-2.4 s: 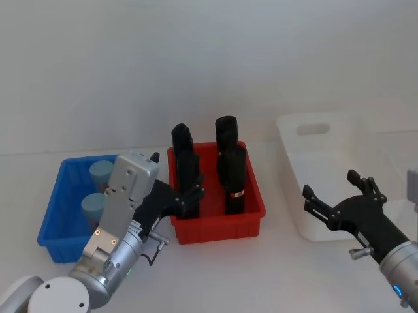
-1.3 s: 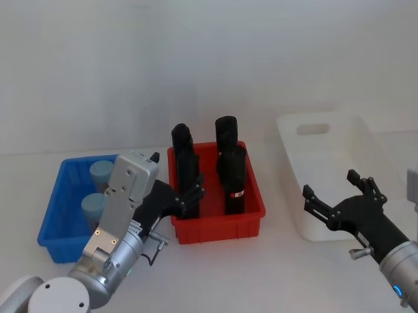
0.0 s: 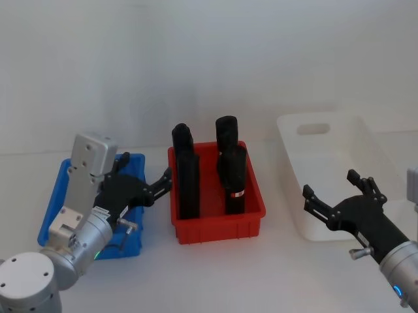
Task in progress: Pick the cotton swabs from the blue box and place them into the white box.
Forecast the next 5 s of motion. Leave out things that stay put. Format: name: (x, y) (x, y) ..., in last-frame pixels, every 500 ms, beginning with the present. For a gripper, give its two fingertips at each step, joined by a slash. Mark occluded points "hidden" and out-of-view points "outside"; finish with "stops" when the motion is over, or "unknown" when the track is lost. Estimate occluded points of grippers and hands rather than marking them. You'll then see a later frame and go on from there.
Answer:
cotton swab jar with light blue lid: hidden (97, 214) (97, 214) (97, 214) (99, 213) (100, 212) (102, 205) (109, 192) (133, 170) (164, 161) (192, 161)
robot's left gripper: (126, 159)/(167, 173) (104, 167)/(142, 178) (93, 178)/(130, 187) (83, 191)/(120, 199) (79, 200)/(115, 208) (83, 201)/(113, 207) (86, 198)/(110, 204) (92, 176)/(116, 183) (117, 148)/(140, 159) (155, 136)/(176, 150) (183, 137)/(203, 152)

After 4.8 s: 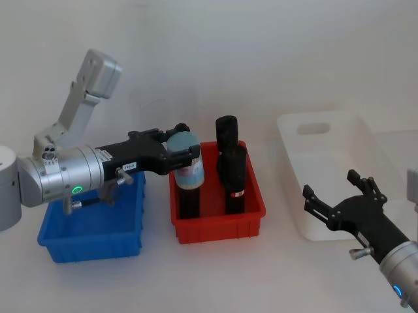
cotton swab jar with light blue lid: (186, 160) (198, 162) (203, 163) (204, 163) (205, 163) (205, 163) (205, 163) (201, 162) (201, 161) (230, 155) (287, 145)
robot's left gripper: (177, 137)/(197, 151) (190, 138)/(209, 153) (194, 138)/(213, 153) (195, 138)/(214, 153) (195, 138)/(214, 153) (196, 138)/(214, 153) (195, 138)/(214, 153) (193, 136)/(216, 155) stops
robot's right gripper: (306, 189)/(348, 174) (301, 190)/(343, 173) (273, 196)/(311, 172) (237, 202)/(270, 171) (218, 198)/(249, 166) (201, 191)/(230, 159) (191, 186)/(215, 158) (186, 182)/(204, 160) (189, 180)/(206, 158) (216, 172)/(236, 153) (269, 160)/(292, 145)

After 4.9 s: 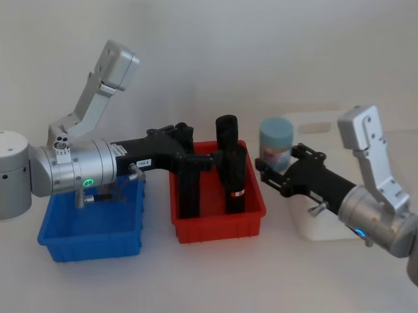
cotton swab jar with light blue lid: (275, 146) (334, 140) (367, 149) (363, 170) (359, 191) (356, 208) stops
robot's left gripper: (190, 134)/(218, 157) (190, 134)/(218, 157) (190, 134)/(218, 157) (190, 134)/(218, 157) (190, 134)/(218, 157) (190, 134)/(218, 157) (190, 134)/(218, 157) (187, 138)/(217, 162) (180, 145)/(213, 169) (172, 150)/(209, 173) (163, 155)/(203, 176)
robot's right gripper: (257, 163)/(279, 147) (314, 154)/(338, 143) (347, 161)/(371, 154) (348, 168)/(378, 161) (347, 163)/(384, 155) (354, 147)/(393, 138) (357, 142)/(396, 133) (346, 151)/(386, 141) (324, 172)/(365, 159) (307, 188)/(349, 173) (306, 189)/(348, 174)

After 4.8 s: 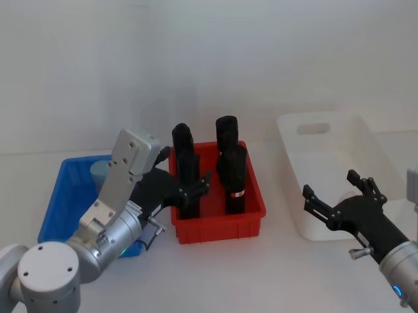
black roll with red and white label: (234, 180) (234, 180) (234, 180) (234, 180) (234, 180) (234, 180) (233, 180) (228, 174) (230, 149) (252, 130) (289, 151)
robot's left gripper: (167, 153)/(205, 175) (158, 158)/(200, 178) stops
robot's right gripper: (306, 189)/(348, 174) (306, 189)/(348, 174) (306, 189)/(348, 174) (297, 185)/(338, 168) (267, 176)/(301, 155) (235, 172)/(264, 149) (218, 172)/(241, 153) (214, 163)/(227, 152) (217, 133)/(230, 123) (240, 107)/(255, 97) (287, 100)/(305, 91)

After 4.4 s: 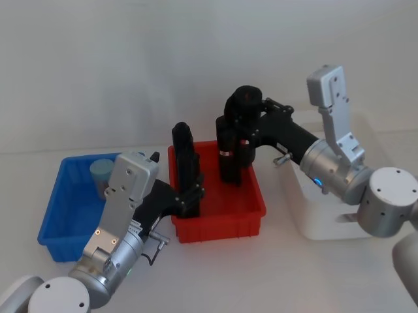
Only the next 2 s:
black roll with red and white label: (244, 125) (282, 147) (319, 169) (343, 184) (313, 172)
robot's right gripper: (235, 110)/(250, 99) (276, 99)/(294, 90) (321, 113)/(342, 104) (326, 126)/(365, 111) (330, 128)/(370, 113)

